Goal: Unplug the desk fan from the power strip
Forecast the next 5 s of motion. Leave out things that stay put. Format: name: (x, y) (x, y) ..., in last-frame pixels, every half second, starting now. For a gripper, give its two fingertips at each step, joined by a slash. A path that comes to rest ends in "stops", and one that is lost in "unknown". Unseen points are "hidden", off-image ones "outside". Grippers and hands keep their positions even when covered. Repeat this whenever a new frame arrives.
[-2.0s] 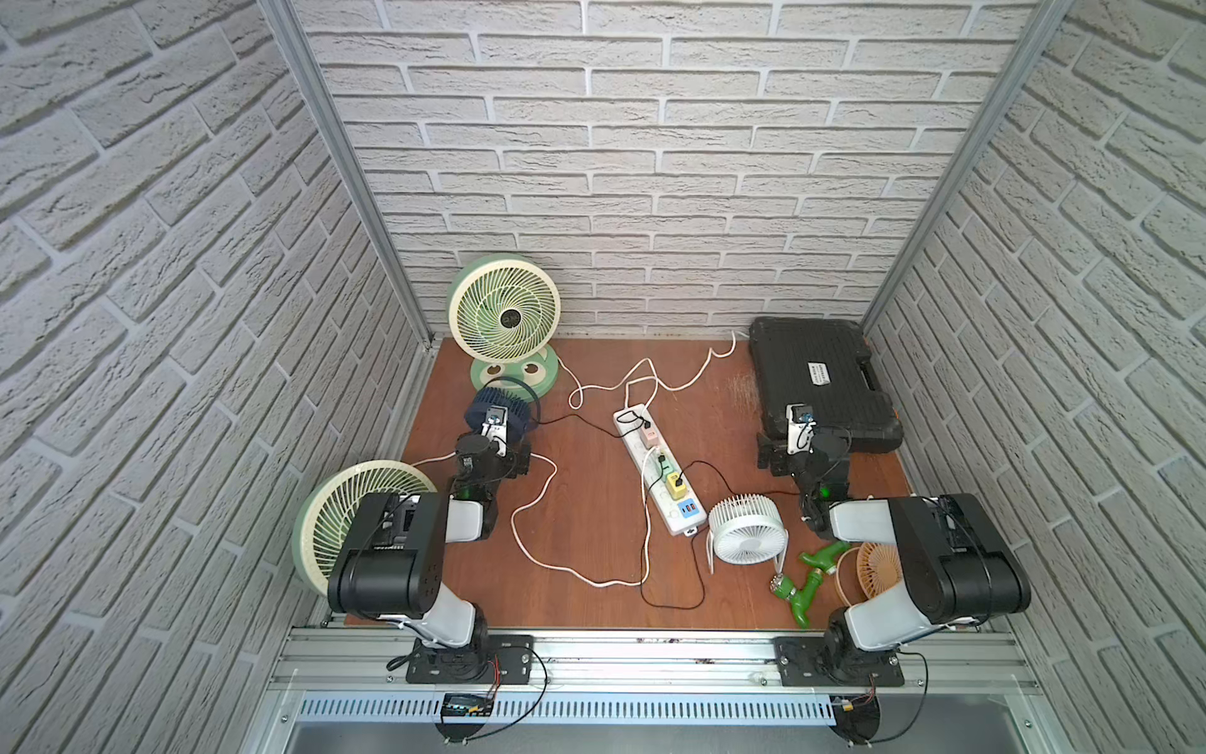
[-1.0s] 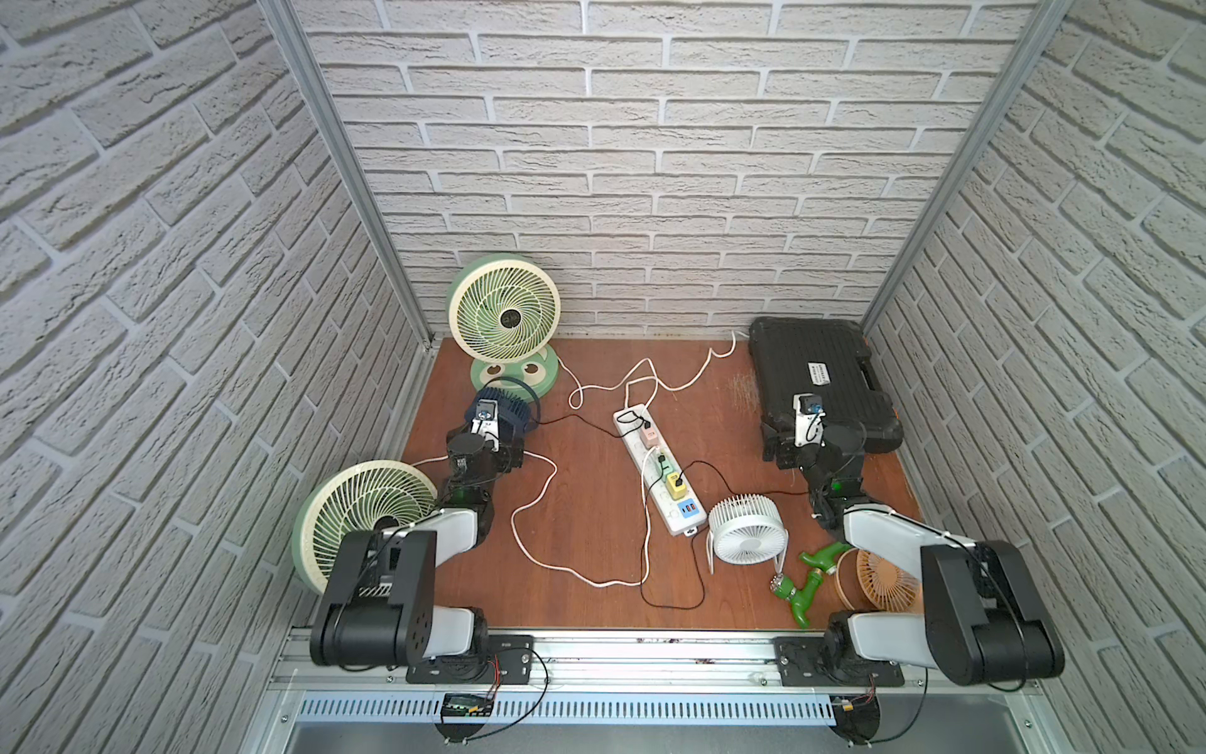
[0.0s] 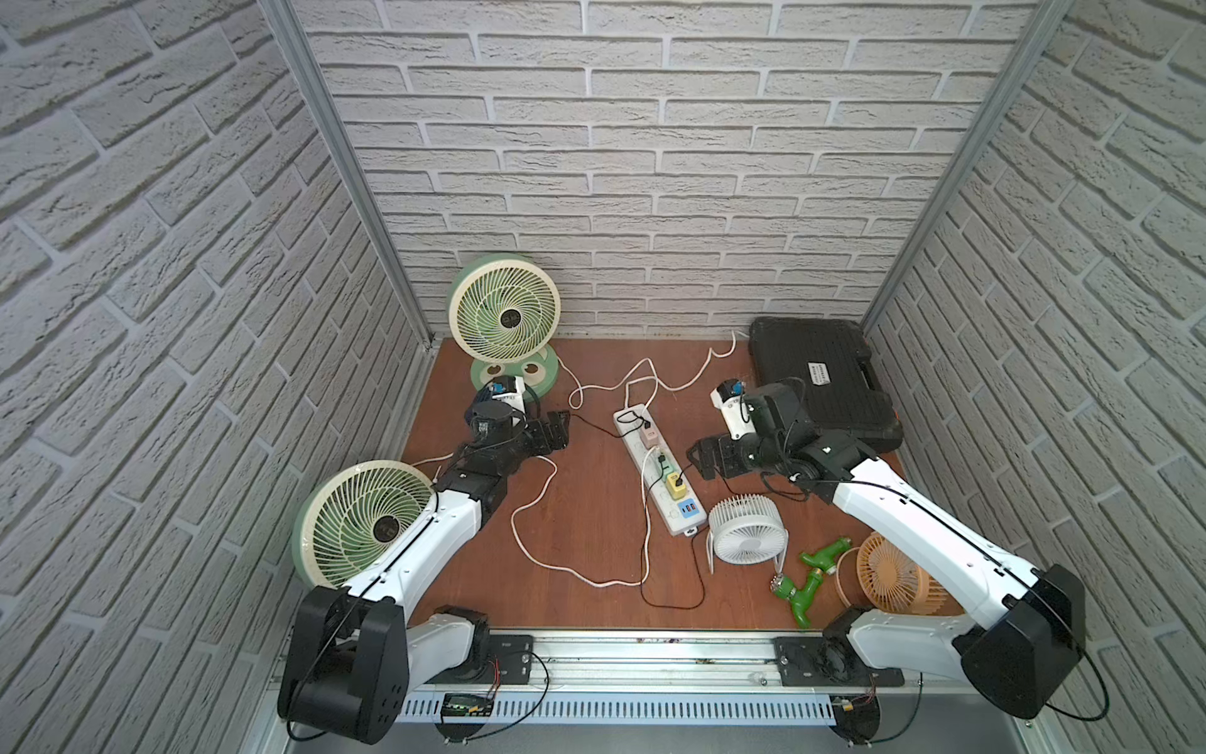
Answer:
left gripper: (563, 415)/(565, 443) (592, 432)/(588, 452) (618, 437)/(610, 456) (641, 450)/(634, 465) stops
right gripper: (695, 467)/(695, 447) (680, 492)/(676, 469) (675, 500)/(671, 477) (671, 500)/(674, 475) (669, 498)/(675, 477) (664, 496)/(672, 479) (660, 496)/(667, 481) (664, 494)/(671, 479) (690, 480)/(695, 465) (748, 451)/(750, 436) (796, 473)/(800, 459)

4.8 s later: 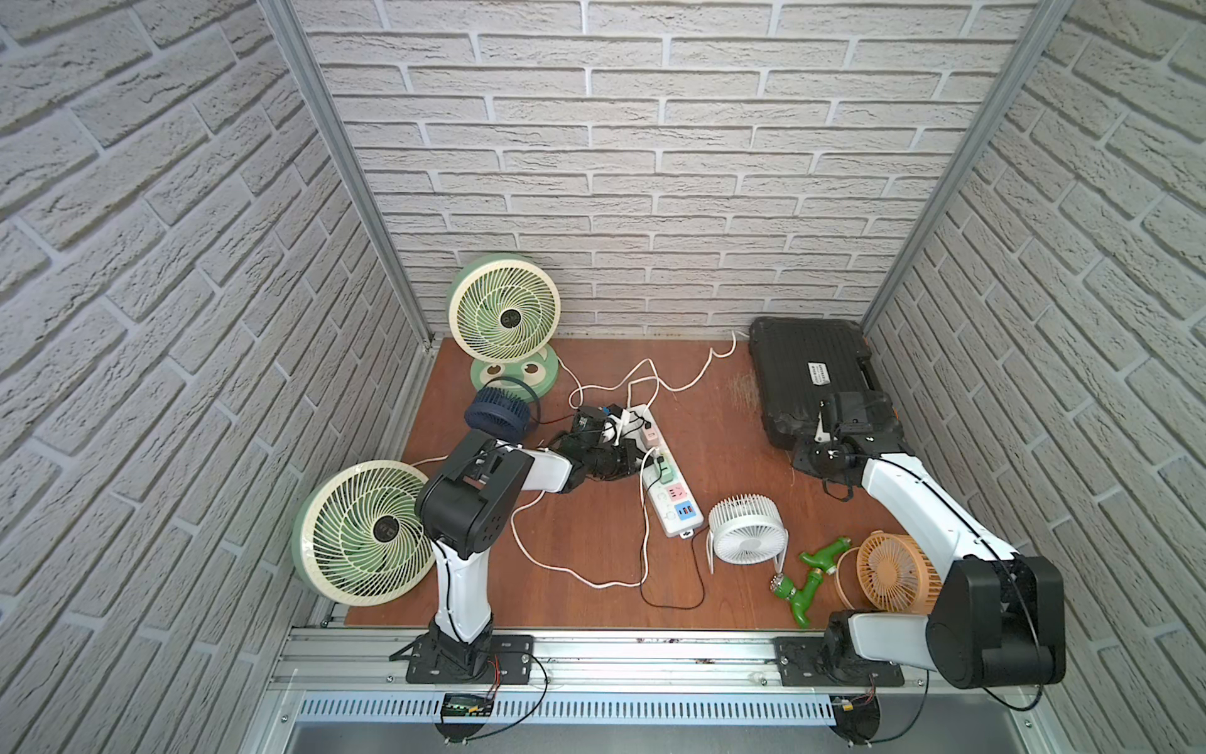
yellow plug adapter: hidden (801, 484) (795, 482) (780, 476) hidden hidden hidden hidden hidden (776, 473) (776, 473)
right gripper: (795, 467)/(799, 452) (797, 484)/(803, 471) (793, 480)/(797, 461) (771, 468)/(773, 447) (705, 482)/(703, 461) (671, 489)/(674, 467) (660, 485)/(670, 465) stops

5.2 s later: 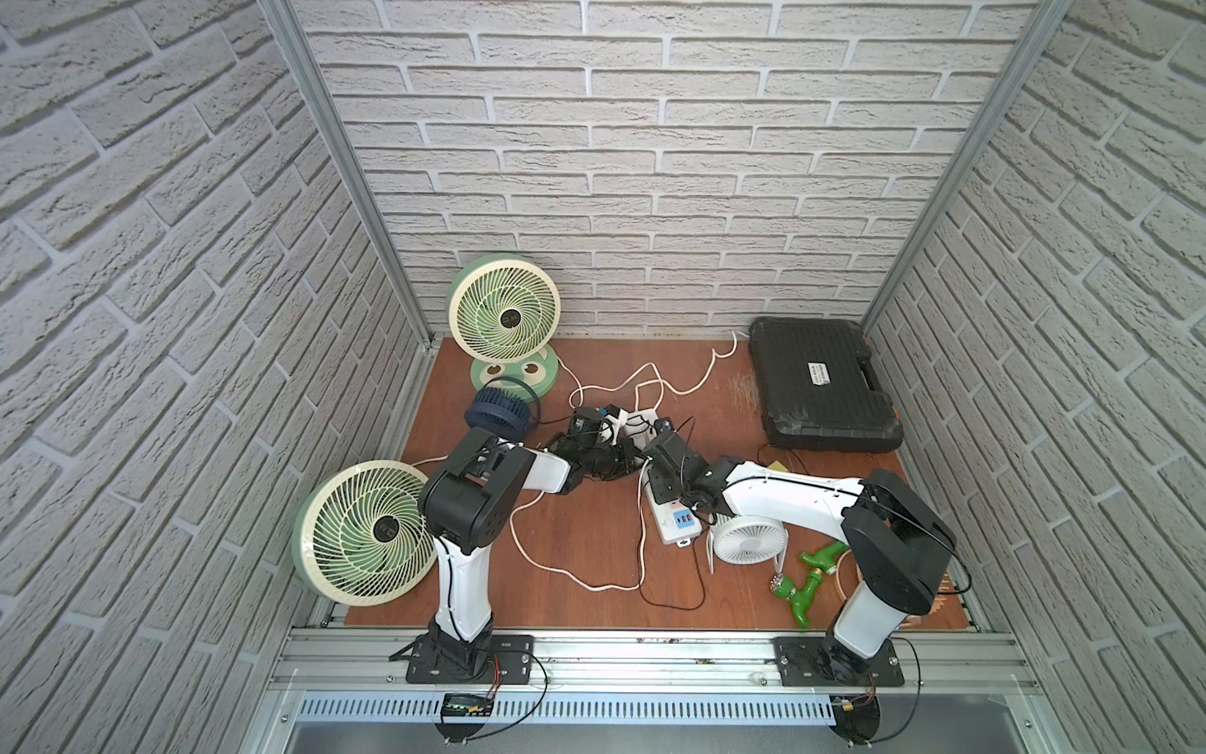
right gripper: (652, 484)/(663, 469) (650, 483)/(661, 467) (662, 477)/(671, 462) (699, 460)/(704, 444) (734, 463)/(738, 448) (731, 483)/(736, 469) (729, 484)/(735, 466) (720, 474)/(722, 453) (672, 479)/(672, 458) (659, 477)/(661, 456) (654, 475)/(661, 456)

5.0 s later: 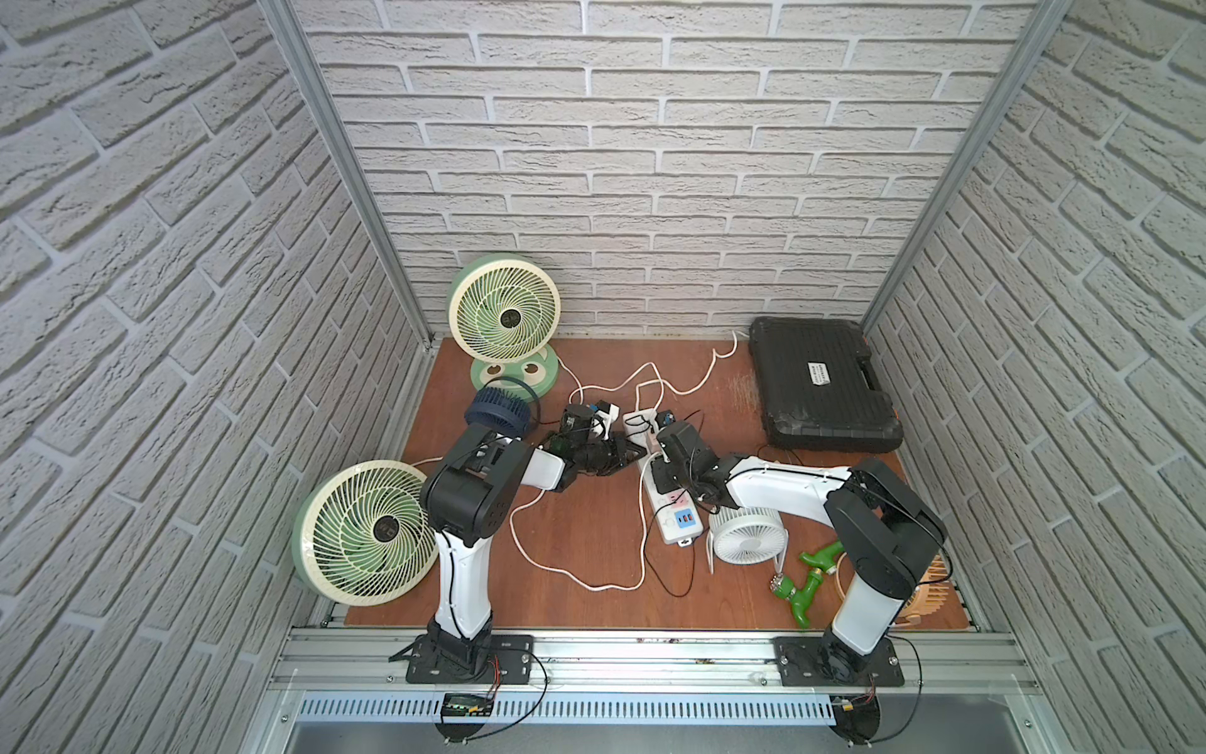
white fan plug: (656, 456) (654, 456) hidden hidden hidden hidden (656, 452) (656, 451) (659, 448) (624, 448) (568, 483)
left gripper: (646, 449)/(639, 460) (643, 446)/(638, 457) (641, 445)/(635, 456) (644, 445)/(637, 456) (645, 445)/(637, 456) (646, 447)/(639, 456) (646, 447)/(639, 456) (646, 447)/(639, 456) (626, 445)/(621, 455) (593, 415)/(588, 425) (564, 405)/(559, 418)
right gripper: (654, 475)/(661, 456) (648, 473)/(657, 457) (644, 473)/(653, 458) (647, 471)/(655, 456) (646, 471)/(653, 456) (650, 471)/(658, 456) (654, 467)/(660, 452) (652, 467)/(658, 452) (658, 463)/(662, 448) (624, 463)/(627, 448) (571, 493)/(572, 478)

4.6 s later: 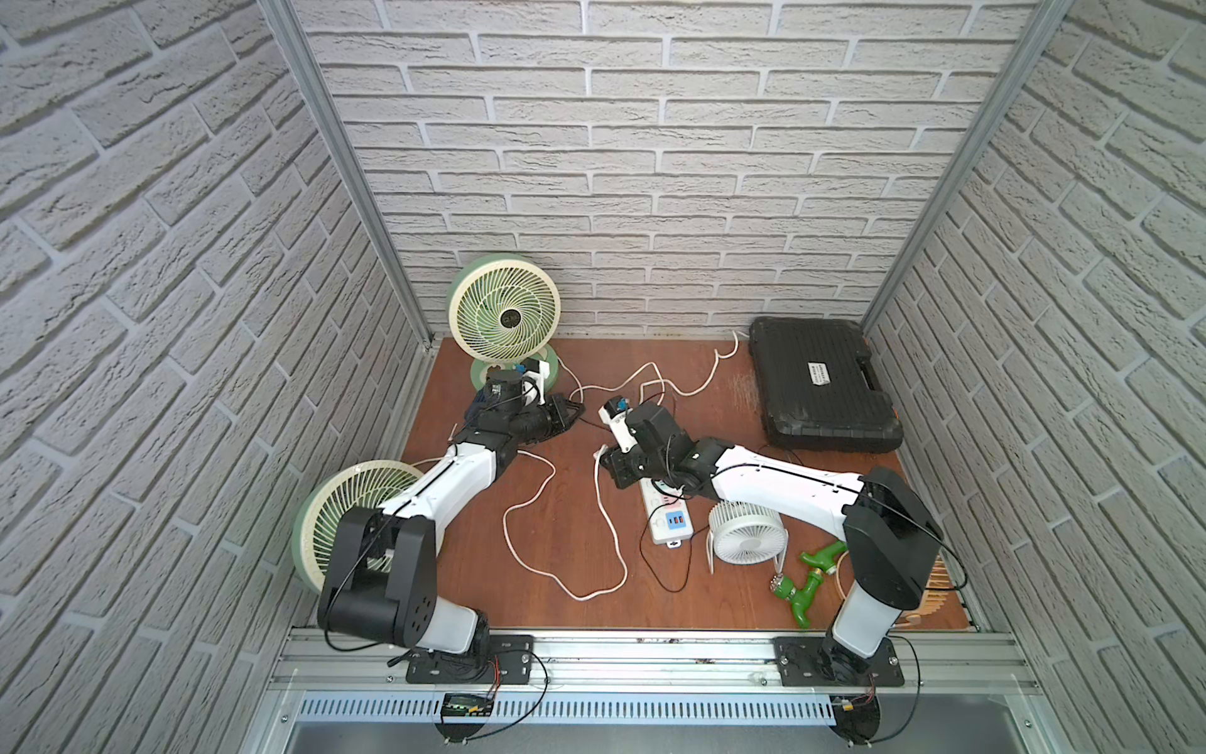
white fan plug: (601, 454) (555, 493) (523, 520) stops
left gripper: (582, 405)/(577, 417) (557, 405)/(553, 419) (539, 405)/(535, 420) (548, 408)/(544, 422) (581, 417)/(575, 429) (613, 432)/(607, 442) (635, 449)/(629, 458) stops
right gripper: (605, 467)/(607, 452) (559, 502)/(559, 487) (530, 526)/(527, 510) (557, 510)/(553, 492) (617, 471)/(615, 451) (649, 454)/(652, 435) (644, 454)/(658, 441) stops

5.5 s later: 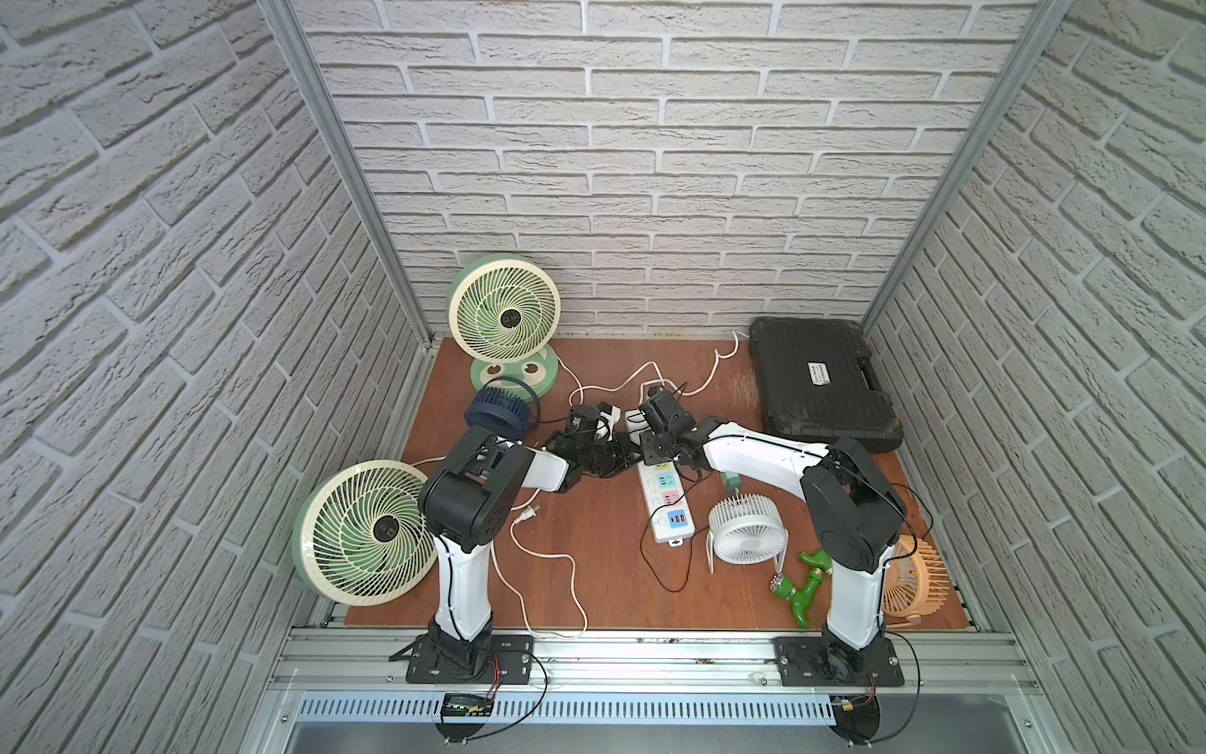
left gripper: (643, 451)/(635, 462) (643, 451)/(635, 460) (643, 449)/(635, 460) (644, 449)/(639, 460) (644, 449)/(639, 460) (636, 442)/(630, 452) (599, 420)/(592, 431) (554, 405)/(546, 421) (543, 409)/(535, 426) (543, 409)/(535, 426) (548, 418)/(541, 434)
right gripper: (643, 449)/(660, 441) (643, 450)/(660, 443) (641, 451)/(658, 443) (646, 451)/(663, 443) (644, 449)/(661, 441) (643, 443)/(658, 435) (631, 435)/(641, 425) (592, 432)/(597, 418) (559, 442)/(563, 428) (552, 449)/(558, 434) (577, 439)/(573, 418)

